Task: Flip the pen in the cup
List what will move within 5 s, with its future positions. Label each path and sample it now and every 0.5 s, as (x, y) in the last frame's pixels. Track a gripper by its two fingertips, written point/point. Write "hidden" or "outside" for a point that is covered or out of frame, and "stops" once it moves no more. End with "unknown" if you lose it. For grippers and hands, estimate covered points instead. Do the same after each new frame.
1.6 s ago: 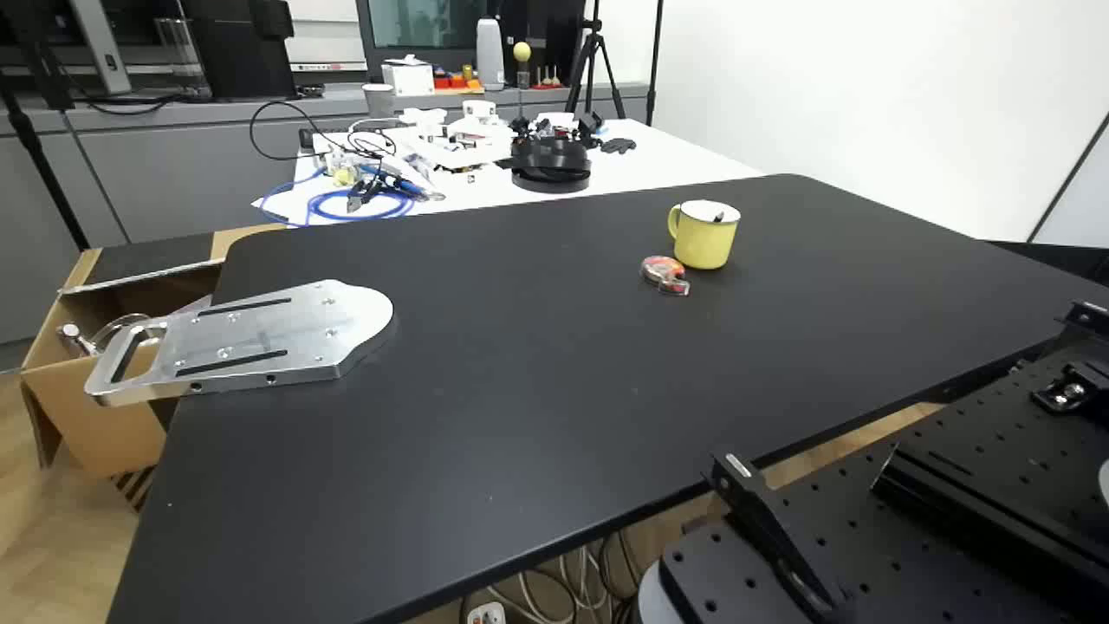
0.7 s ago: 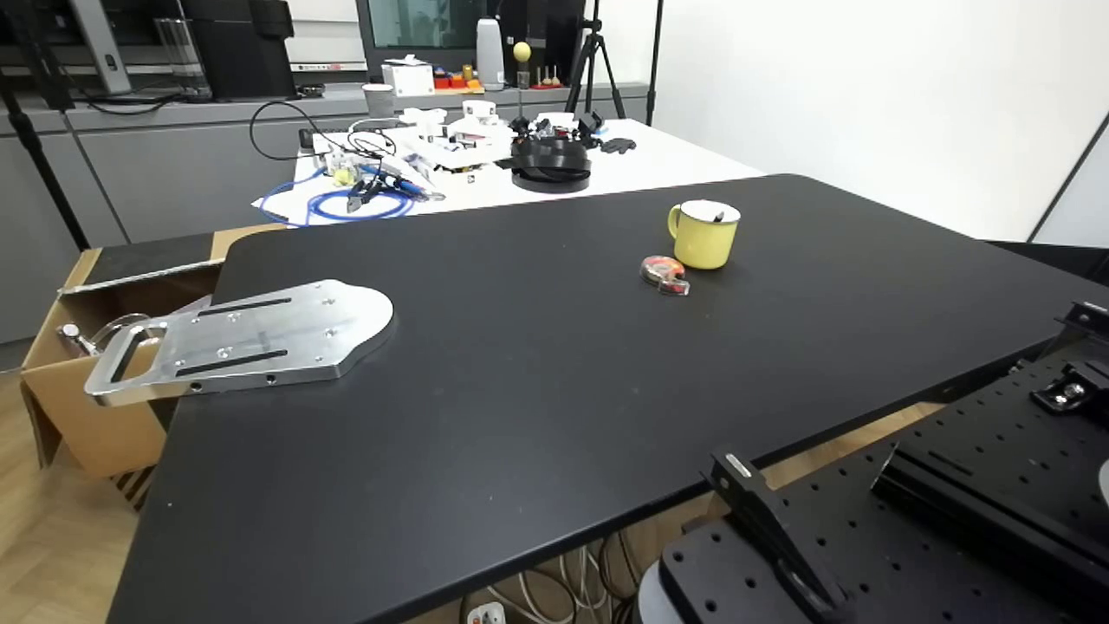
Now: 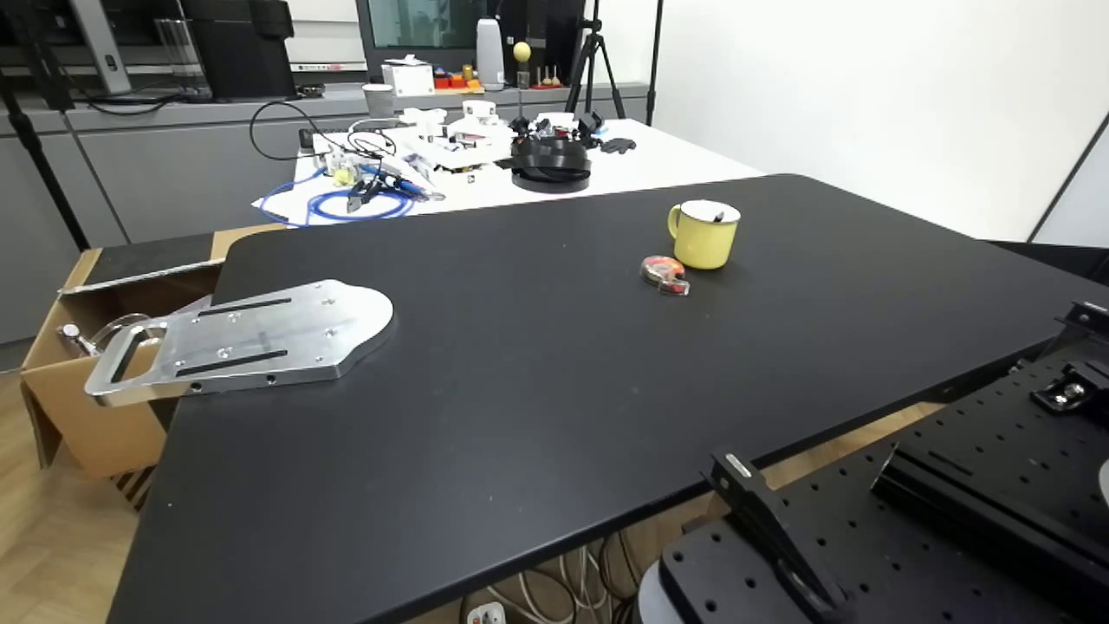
gripper: outside outside outside (792, 44)/(732, 53) (761, 103)/(697, 118) (765, 145)/(701, 159) (769, 180)/(707, 188) (761, 198)/(700, 202) (756, 209)/(699, 211) (736, 223)/(710, 224) (723, 222)/(715, 222)

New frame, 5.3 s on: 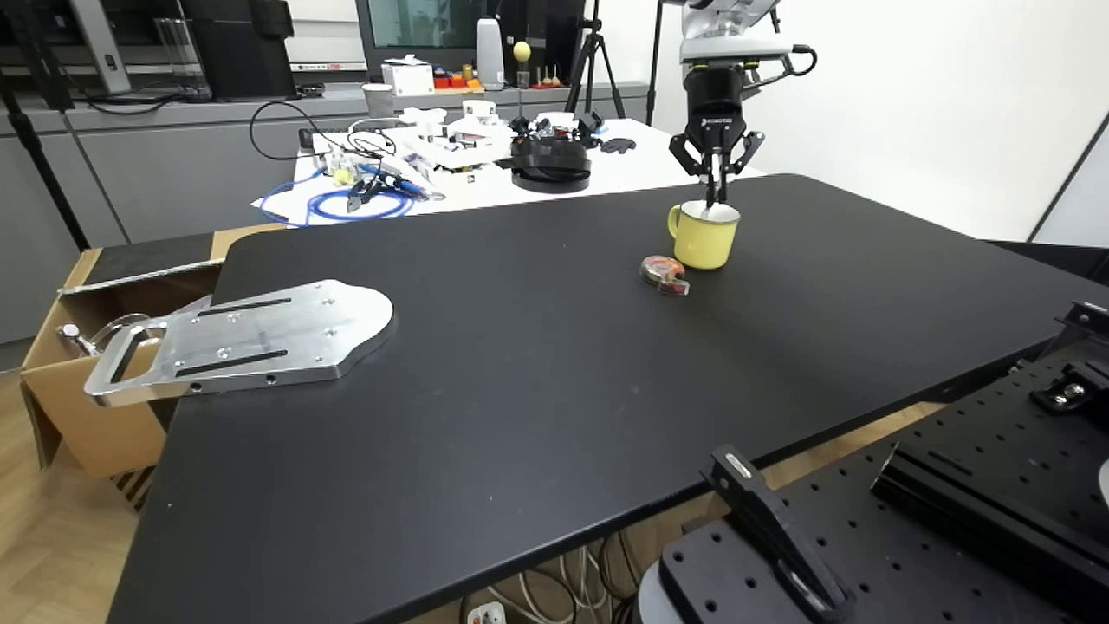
black and white pen: (707, 213) (689, 153) (604, 149) (578, 175) (581, 212) (605, 248) (598, 276) stops
gripper: (720, 203)/(712, 203) (707, 143)/(699, 143) (631, 148)/(623, 149) (567, 183)/(560, 183) (598, 229)/(591, 230) (627, 267)/(620, 268) (651, 265)/(622, 270) (662, 207)/(606, 215) (635, 193)/(583, 201) (626, 208)/(578, 218) (617, 229)/(570, 239)

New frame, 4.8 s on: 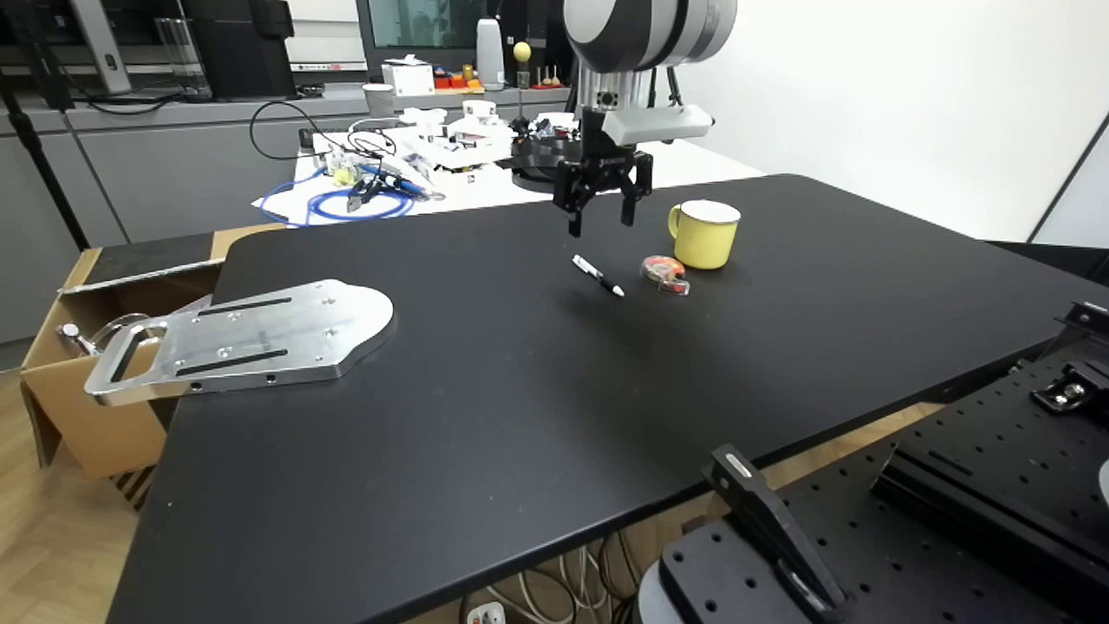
black and white pen: (598, 276) (598, 276) (598, 276) (598, 276) (602, 271) (618, 246) (645, 191) (671, 156) (695, 153) (711, 164) (713, 173)
gripper: (623, 223)/(576, 233) (606, 232)/(559, 242) (603, 249)/(558, 260) (593, 263)/(566, 270) (584, 263)/(575, 265) (605, 237)/(596, 239) (630, 182)/(621, 183) (665, 139)/(655, 140) (688, 134)/(679, 134) (707, 138)/(698, 138) (711, 150)/(703, 150)

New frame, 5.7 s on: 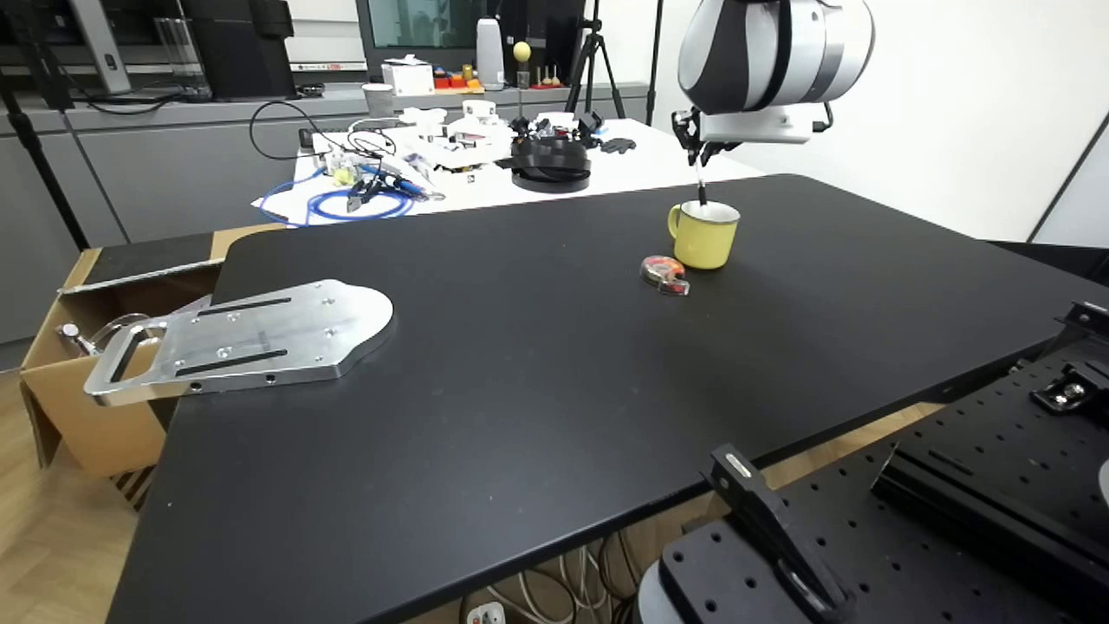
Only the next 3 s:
black and white pen: (702, 185) (694, 192) (696, 199) (698, 205) (701, 211) (704, 220) (704, 220)
gripper: (700, 161)/(691, 161) (692, 166)/(682, 165) (695, 172)/(686, 172) (698, 177)/(689, 178) (700, 183)/(691, 183) (713, 181)/(681, 182) (720, 134)/(666, 134)

